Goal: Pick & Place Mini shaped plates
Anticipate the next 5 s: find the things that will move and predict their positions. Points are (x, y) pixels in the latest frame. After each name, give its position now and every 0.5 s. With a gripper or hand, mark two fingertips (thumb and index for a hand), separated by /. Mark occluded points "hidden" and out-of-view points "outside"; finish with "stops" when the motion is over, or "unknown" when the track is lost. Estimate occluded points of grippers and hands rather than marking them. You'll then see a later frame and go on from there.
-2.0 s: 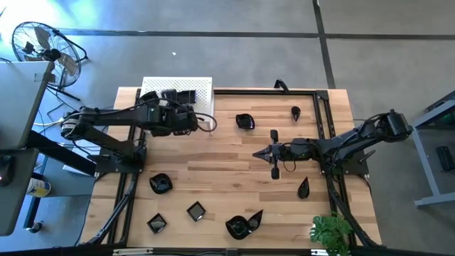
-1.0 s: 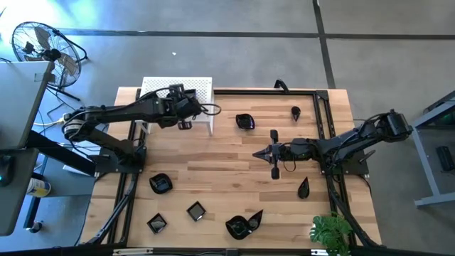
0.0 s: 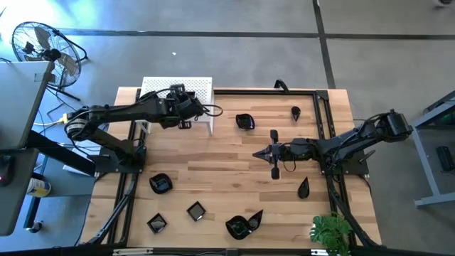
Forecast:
black leaf-shaped mini plate: (245, 122) (245, 122) (245, 122) (245, 122) (245, 122) (245, 122) (245, 122) (245, 122) (242, 125) (237, 140) (230, 163)
robot's left gripper: (186, 97)/(187, 102) (188, 99)/(189, 104) (190, 101)/(190, 101) (201, 112)/(201, 112) (199, 120)/(199, 121) stops
robot's right gripper: (253, 155)/(253, 155) (253, 155)/(253, 155) (253, 153)/(253, 153) (254, 145)/(254, 145) (255, 133)/(255, 133) (257, 124)/(261, 121) (253, 122)/(258, 120) (251, 123)/(254, 121) (249, 123)/(250, 123) (242, 135)/(243, 134) (223, 154)/(223, 153)

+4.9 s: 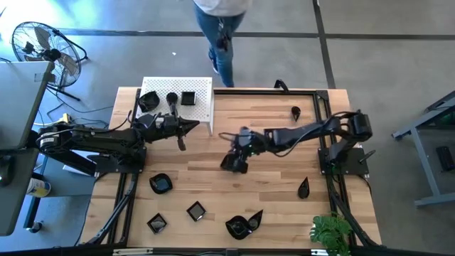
black leaf-shaped mini plate: (230, 163) (230, 165) (230, 166) (229, 166) (229, 166) (228, 168) (221, 168) (204, 164) (197, 161) stops
human hand: outside outside outside outside outside outside (299, 34)/(297, 39) (282, 42)/(279, 45) (258, 33)/(255, 35) outside outside
robot's left gripper: (200, 122)/(200, 122) (200, 122)/(200, 122) (200, 122)/(200, 122) (200, 121)/(200, 122) (200, 122)/(200, 122) (200, 122)/(200, 122) (200, 122)/(200, 122) (200, 121)/(200, 122) (200, 122)/(200, 122) (200, 123)/(200, 123) (206, 136)/(206, 136)
robot's right gripper: (229, 152)/(229, 152) (230, 153)/(230, 152) (240, 165)/(244, 162) (238, 165)/(240, 164) (237, 166)/(239, 165) (234, 167)/(236, 166) (231, 165)/(231, 165) (211, 157)/(211, 157) (204, 156)/(205, 156) (212, 154)/(214, 151) (243, 147)/(243, 147)

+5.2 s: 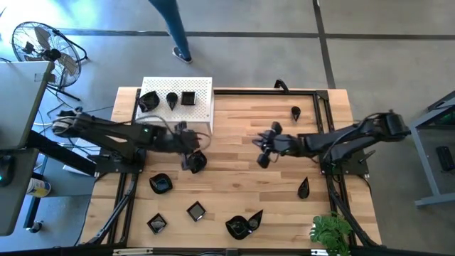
robot's left gripper: (200, 146)/(200, 146) (198, 165)/(200, 167) (201, 166)/(204, 172) (200, 168)/(202, 171) (203, 166)/(203, 167) (204, 139)/(204, 139) (184, 116)/(184, 116) (159, 110)/(159, 110) (152, 111)/(152, 111) (150, 109)/(150, 109) (151, 107)/(151, 107)
robot's right gripper: (252, 141)/(252, 141) (264, 142)/(264, 142) stops

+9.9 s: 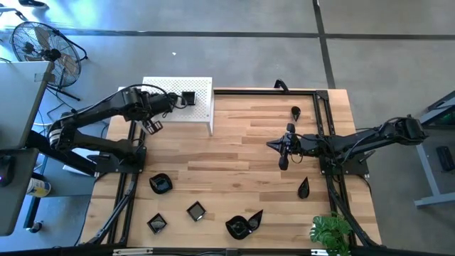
black leaf-shaped mini plate: (161, 183) (161, 183) (161, 183) (161, 183) (161, 183) (161, 183) (161, 184) (164, 185) (166, 184) (168, 174) (168, 163)
robot's left gripper: (147, 111)/(147, 111) (147, 110)/(147, 110) (157, 112)/(157, 112) (176, 128)/(176, 128) (182, 152)/(182, 152) (177, 165)/(177, 166) (166, 172)/(166, 177) (166, 173)/(166, 178) (165, 177)/(165, 177) (162, 166)/(162, 166) (160, 159)/(160, 159)

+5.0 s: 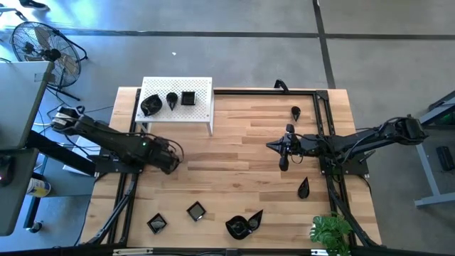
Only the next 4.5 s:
robot's left gripper: (160, 159)/(160, 159) (160, 154)/(162, 155) (167, 152)/(171, 156) (170, 164)/(174, 167) (176, 156)/(180, 158) (175, 156)/(178, 158) (174, 156)/(175, 157) (172, 157)/(174, 158) (172, 157)/(172, 158) (181, 157)/(181, 157)

